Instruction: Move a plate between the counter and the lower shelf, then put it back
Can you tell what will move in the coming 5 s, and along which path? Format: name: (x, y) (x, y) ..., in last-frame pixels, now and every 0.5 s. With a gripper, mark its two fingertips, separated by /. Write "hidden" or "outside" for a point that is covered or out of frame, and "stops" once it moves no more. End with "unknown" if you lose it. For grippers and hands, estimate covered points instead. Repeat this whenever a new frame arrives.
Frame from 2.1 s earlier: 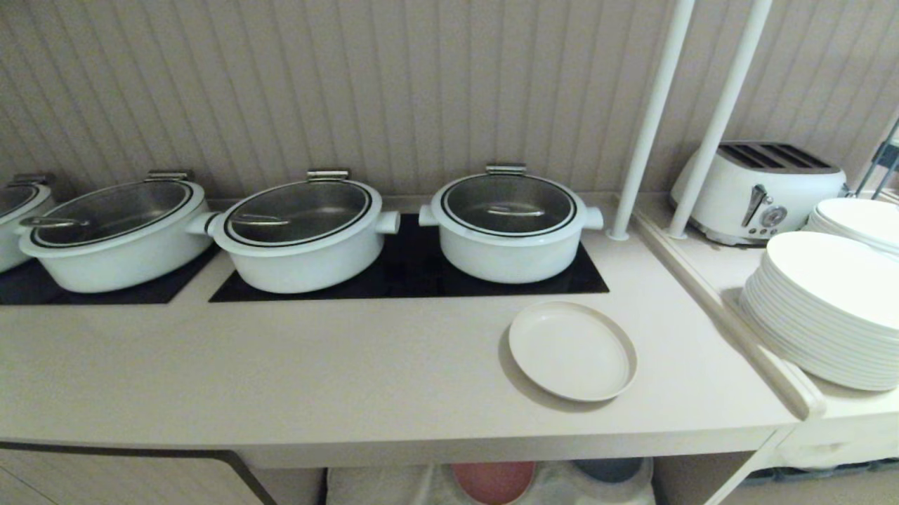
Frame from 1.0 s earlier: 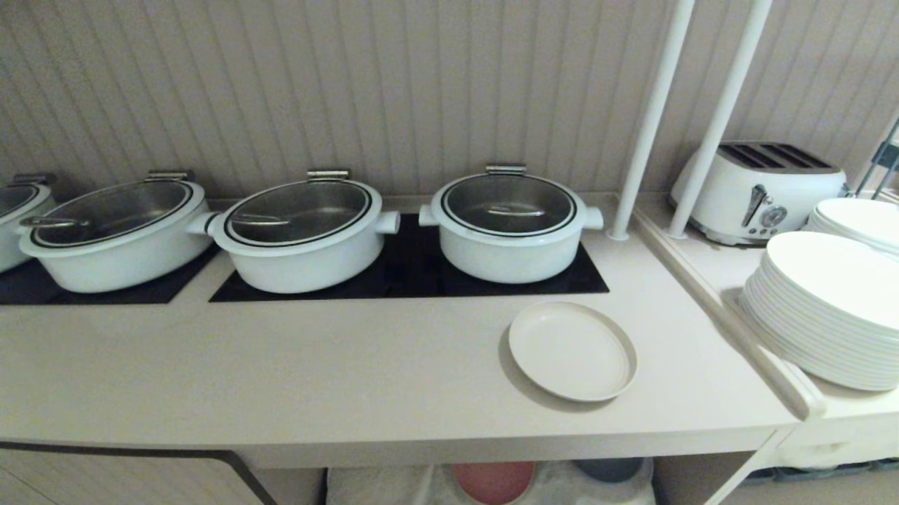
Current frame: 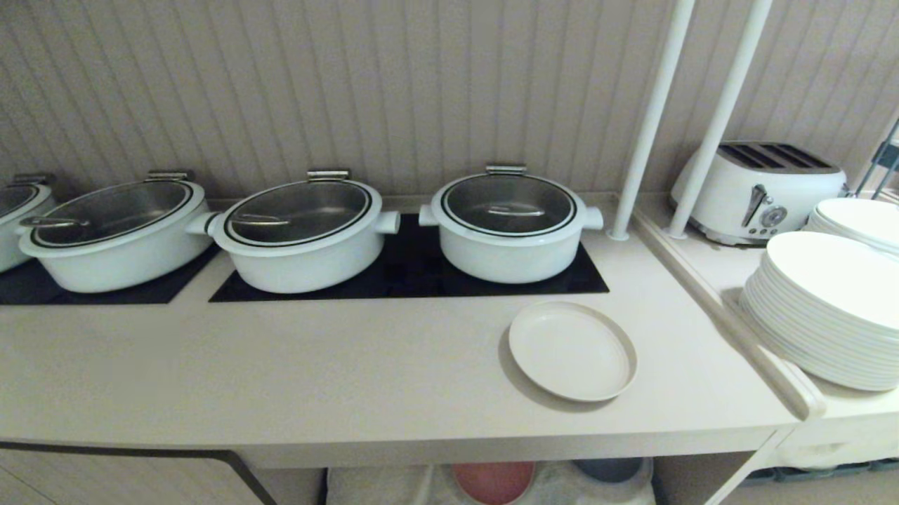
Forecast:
robot's right gripper: outside outside outside outside (869, 421)/(872, 420) (849, 448)/(851, 447) (766, 409)/(768, 408) (689, 361)/(692, 360) (651, 344)/(653, 344) (639, 332)/(642, 333) (640, 329)/(645, 330)

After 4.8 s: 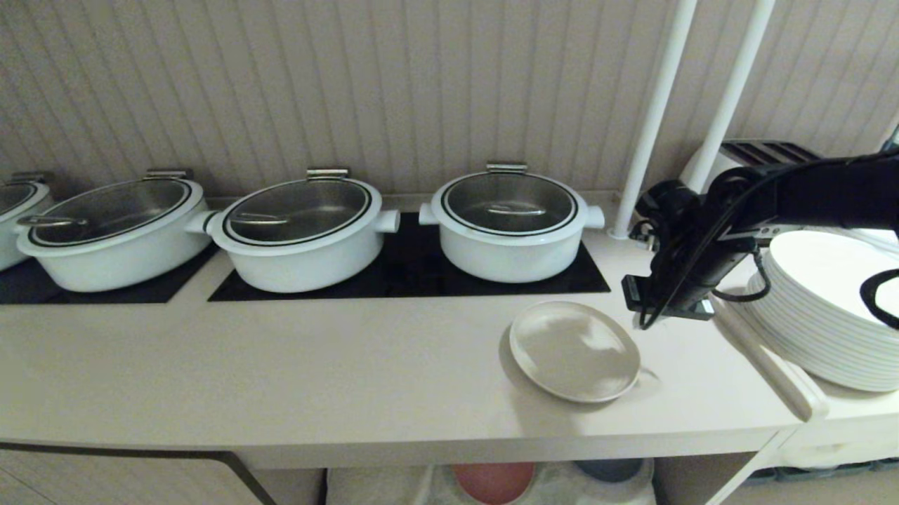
robot's right gripper: (639, 328)/(642, 328) (629, 331)/(658, 334) (613, 336)/(661, 338) (597, 339)/(651, 341) (592, 345)/(648, 346) (601, 346)/(640, 347) (617, 346)/(624, 346) (620, 348)/(627, 348) (628, 351)/(633, 351) (636, 353)/(640, 354) (644, 354)/(647, 354)

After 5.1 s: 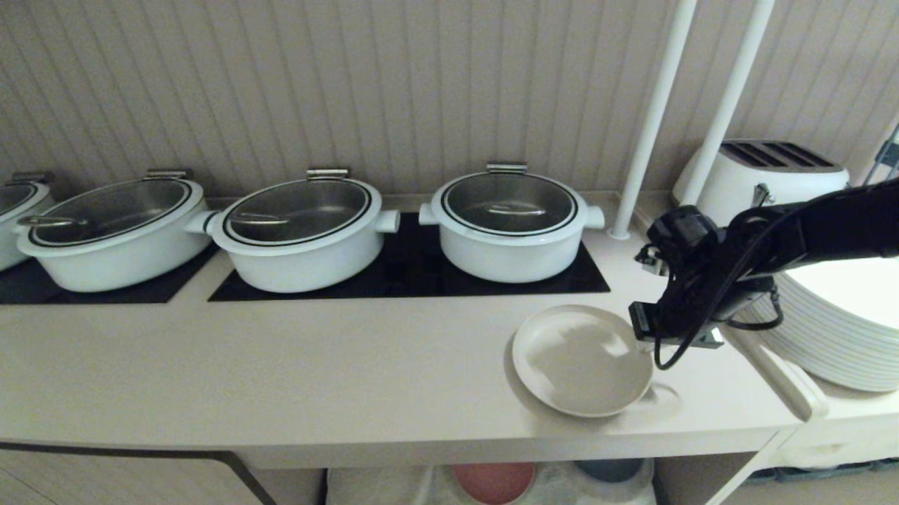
cream plate: (583, 361) (582, 355) (583, 350) (589, 351) (605, 361) (633, 383) (667, 426) (696, 470) (712, 495) (712, 504) (715, 504)
robot's right gripper: (643, 352)/(647, 353) (645, 353)/(649, 354) (645, 349)/(649, 350) (650, 351)/(653, 352) (674, 363)/(678, 364) (712, 385)/(717, 387) (759, 440)/(764, 442) (799, 499)/(804, 501) outside outside outside

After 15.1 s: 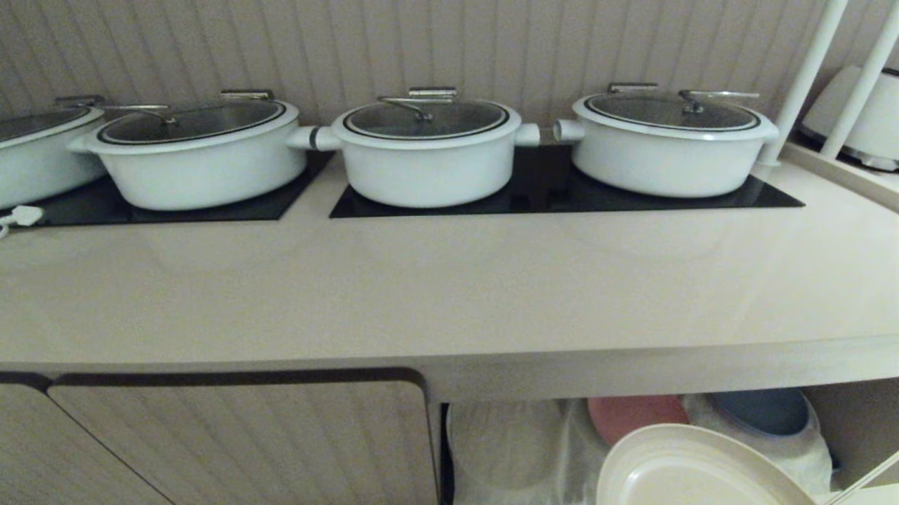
cream plate: (718, 504) (717, 504) (716, 504) (716, 504) (716, 504) (716, 504) (712, 504) (696, 493) (659, 465) (605, 443) (569, 435)
robot's right gripper: outside outside outside outside outside outside outside outside (754, 496)/(759, 499) (685, 458)/(689, 460) (630, 435)/(634, 437)

